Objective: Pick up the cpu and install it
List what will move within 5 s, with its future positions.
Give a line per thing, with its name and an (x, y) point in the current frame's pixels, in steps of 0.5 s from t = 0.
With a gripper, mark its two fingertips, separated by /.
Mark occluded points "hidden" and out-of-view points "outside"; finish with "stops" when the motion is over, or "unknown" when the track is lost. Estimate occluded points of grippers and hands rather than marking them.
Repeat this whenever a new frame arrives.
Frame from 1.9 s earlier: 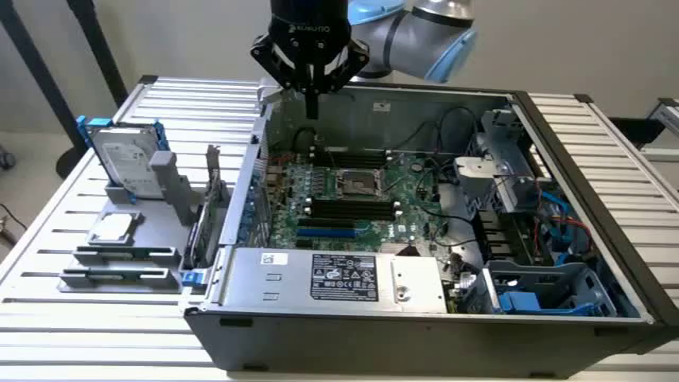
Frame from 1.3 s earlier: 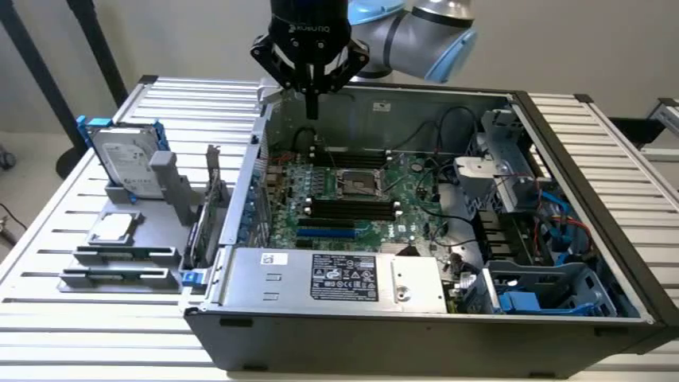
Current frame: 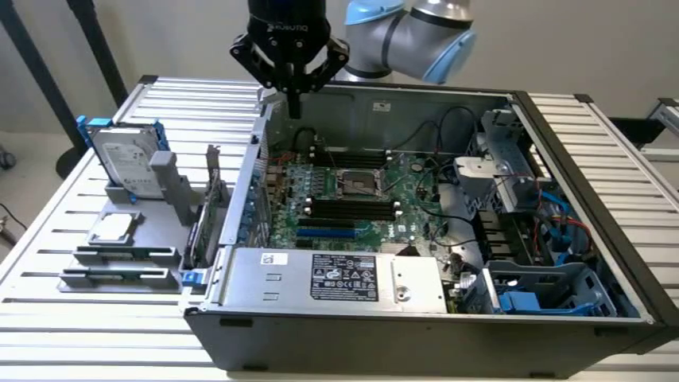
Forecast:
gripper: (295, 117)/(295, 117) (277, 116)/(276, 116) (259, 116)/(258, 116) (240, 115)/(240, 115) (222, 115)/(221, 115) (204, 116)/(203, 116) (187, 118)/(186, 118) (169, 120)/(169, 120) (152, 123)/(152, 123) (135, 125)/(135, 125) (119, 127)/(118, 127)

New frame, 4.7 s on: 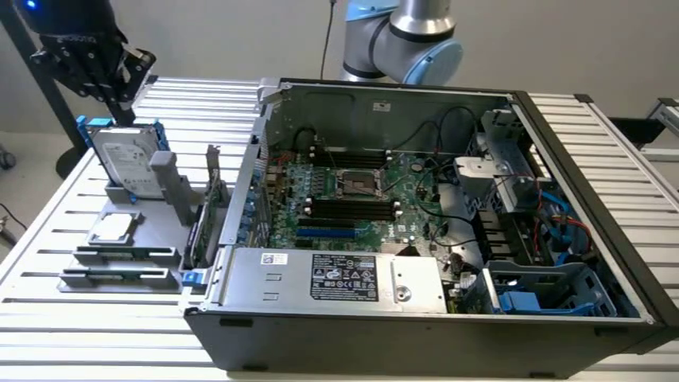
gripper: (129, 126)/(128, 126) (112, 128)/(112, 128) (96, 131)/(96, 131) (89, 134)/(88, 134) (88, 136)/(87, 136) (88, 137)/(85, 137) (98, 138)/(76, 137) (105, 143)/(74, 142) (108, 149)/(75, 147) (110, 155)/(77, 154) (111, 162)/(78, 161)

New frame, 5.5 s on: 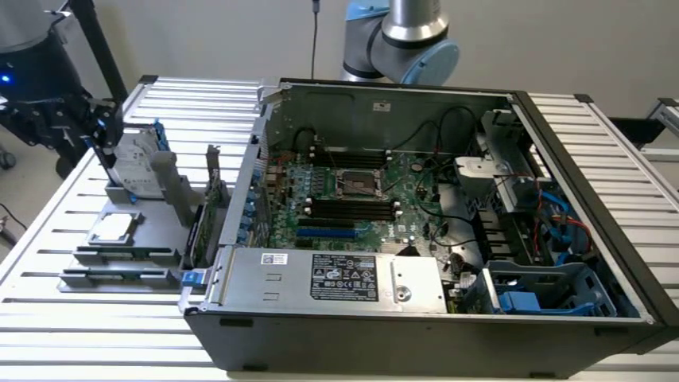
gripper: (113, 167)/(79, 167) (114, 172)/(81, 173) (116, 176)/(82, 178) (117, 181)/(84, 182) (119, 185)/(86, 187) (120, 189)/(88, 191) (122, 194)/(90, 195) (123, 198)/(91, 199) (124, 202)/(92, 204) (124, 209)/(93, 210) (123, 213)/(92, 214)

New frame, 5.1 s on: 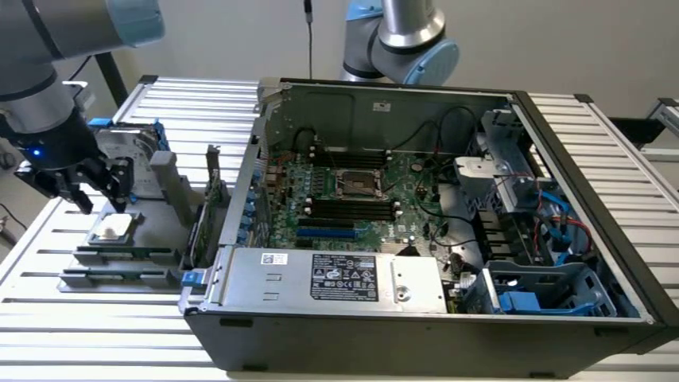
gripper: (123, 214)/(92, 215) (125, 217)/(93, 218) (128, 223)/(93, 224) (132, 228)/(96, 229) stops

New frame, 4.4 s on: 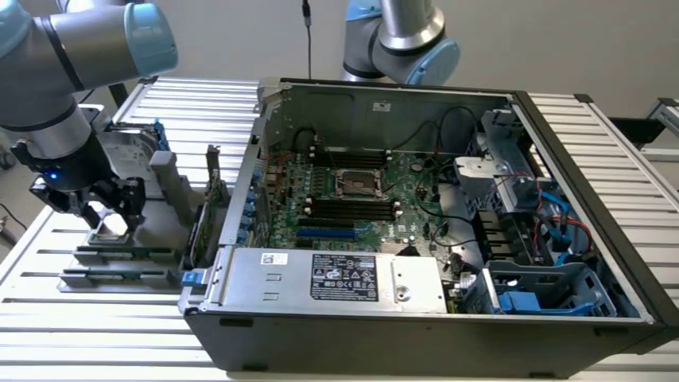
square silver CPU: (114, 227) (114, 227) (113, 227) (113, 227) (113, 226) (113, 226) (109, 220) (104, 212) (100, 204) (97, 195) (102, 184)
gripper: (134, 229)/(99, 229) (134, 230)/(100, 229) (134, 230)/(100, 230) (132, 230)/(103, 230) (132, 230)/(103, 230) (132, 230)/(102, 229) (130, 227)/(100, 227) (127, 221)/(96, 221) (121, 212)/(90, 212) (117, 202)/(84, 201) (116, 191)/(82, 191)

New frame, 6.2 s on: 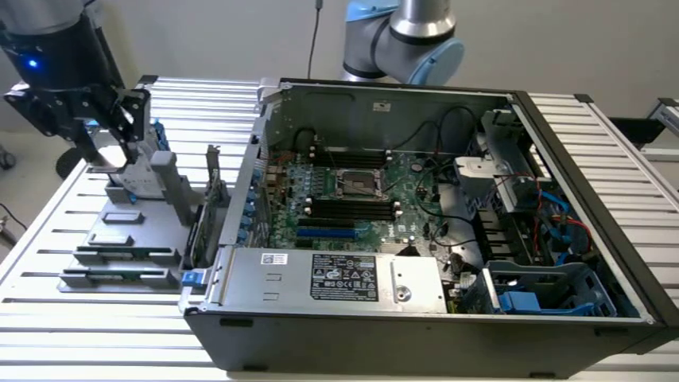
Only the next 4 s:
square silver CPU: (111, 158) (123, 148) (135, 138) (146, 128) (158, 118) (178, 118) (198, 118) (218, 120) (239, 124)
gripper: (133, 163)/(97, 162) (144, 150)/(106, 148) (154, 135)/(115, 133) (165, 123)/(125, 120) (183, 120)/(142, 118) (202, 120)/(162, 117) (221, 120)/(182, 117) (241, 121)/(202, 118) (260, 126)/(222, 123)

